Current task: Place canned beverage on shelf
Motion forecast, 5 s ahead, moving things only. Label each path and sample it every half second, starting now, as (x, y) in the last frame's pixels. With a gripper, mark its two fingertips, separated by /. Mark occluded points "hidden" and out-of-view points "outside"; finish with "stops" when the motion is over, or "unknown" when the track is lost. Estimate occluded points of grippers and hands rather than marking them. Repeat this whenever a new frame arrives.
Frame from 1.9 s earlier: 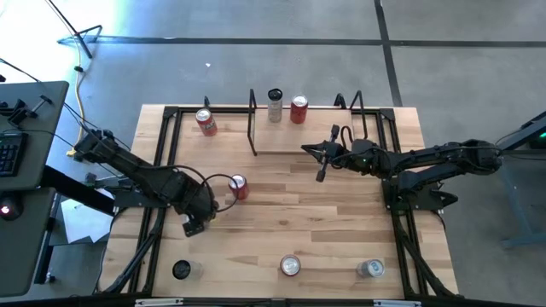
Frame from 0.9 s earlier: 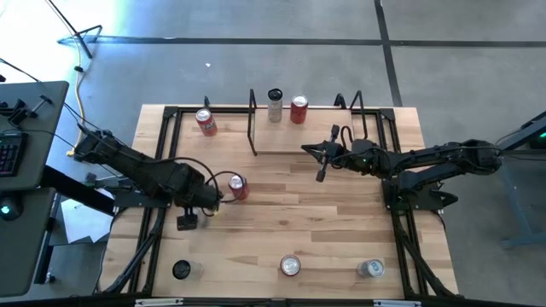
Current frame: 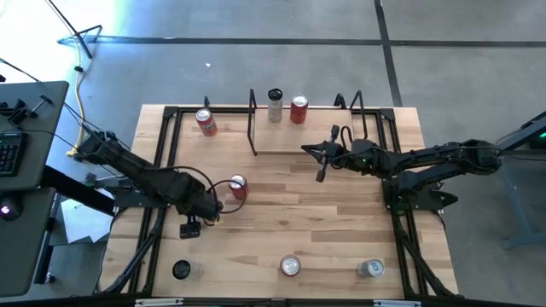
robot's left gripper: (193, 205)/(194, 226) (194, 202)/(196, 224) (195, 208)/(194, 221) (215, 203)/(214, 215) (251, 190)/(248, 202) (260, 181)/(257, 192) (266, 178)/(260, 196) (269, 173)/(264, 193) (247, 171)/(247, 187) (232, 166)/(232, 180) (228, 166)/(229, 179)
robot's right gripper: (301, 147)/(301, 147) (301, 147)/(301, 147) (301, 148)/(301, 148) (298, 170)/(298, 169) (306, 185)/(306, 185) (309, 194)/(309, 194) (309, 194)/(309, 194) (308, 195)/(309, 189) (291, 190)/(293, 176) (264, 189)/(267, 174) (259, 191)/(261, 176)

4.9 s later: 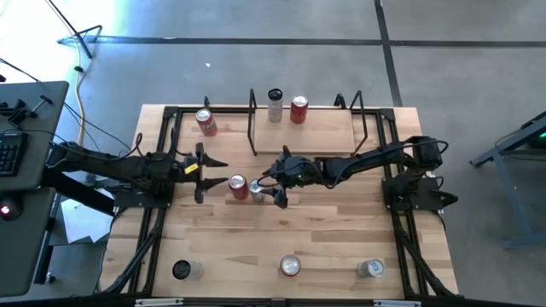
slim silver and blue can: (257, 190) (258, 190) (259, 191) (272, 180) (314, 119) (318, 115) (324, 110) stops
robot's right gripper: (260, 191)/(262, 175) (254, 192)/(256, 177) (252, 193)/(254, 180) (268, 185)/(267, 171) (309, 123)/(311, 111) (314, 115)/(316, 104) (323, 109)/(324, 99) (321, 112)/(320, 102) (320, 110)/(320, 99) (318, 105)/(319, 93) (316, 101)/(319, 89)

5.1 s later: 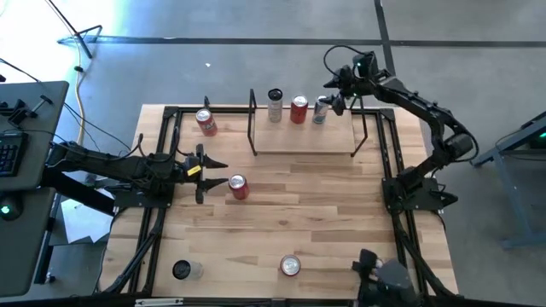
red soda can with white lettering: (290, 265) (290, 265) (290, 265) (290, 265) (290, 265) (290, 265) (290, 265) (290, 265) (292, 258) (319, 182) (340, 123)
robot's right gripper: (319, 100)/(323, 88) (331, 106)/(331, 105) (336, 111)/(337, 111) (313, 180)/(313, 180) (308, 242)/(306, 232) (296, 274)/(291, 252) (292, 276)/(287, 254) (290, 278)/(285, 256) (288, 269)/(283, 251) (314, 193)/(313, 175) (337, 119)/(340, 104)

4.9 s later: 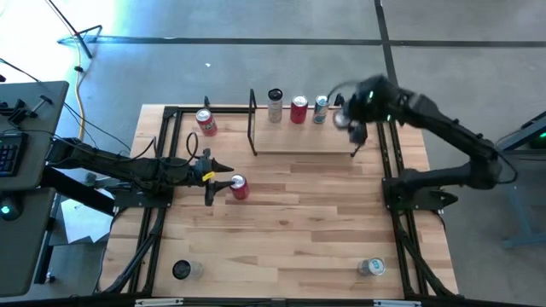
red soda can with white lettering: (342, 122) (331, 125) (331, 130) (331, 129) (332, 128) (332, 128) (334, 126) (336, 123) hidden hidden (342, 114)
robot's right gripper: (338, 127)/(340, 111) (329, 125)/(329, 113) (328, 131)/(329, 119) (330, 130)/(333, 115) (333, 118)/(340, 103) (324, 133)/(324, 132) (330, 129)/(330, 129) (330, 125)/(330, 125) (328, 132)/(328, 132) (339, 126)/(339, 126) (343, 118)/(343, 118)

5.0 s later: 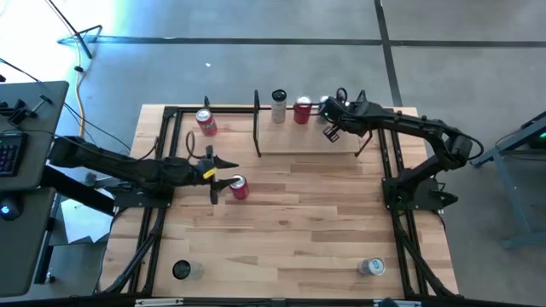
robot's left gripper: (239, 166)/(240, 178) (248, 161)/(249, 167) (258, 146)/(259, 146) (256, 139)/(256, 139) (256, 140)/(256, 140) (252, 154)/(252, 154) (248, 185)/(248, 186) (235, 175)/(237, 191) (236, 176)/(239, 193) (237, 174)/(241, 191) (232, 171)/(237, 188)
robot's right gripper: (343, 118)/(343, 118) (341, 116)/(341, 116) (337, 118)/(337, 118) (343, 121)/(343, 121) (334, 121)/(334, 121) (305, 151)/(305, 151) (298, 176)/(299, 171) stops

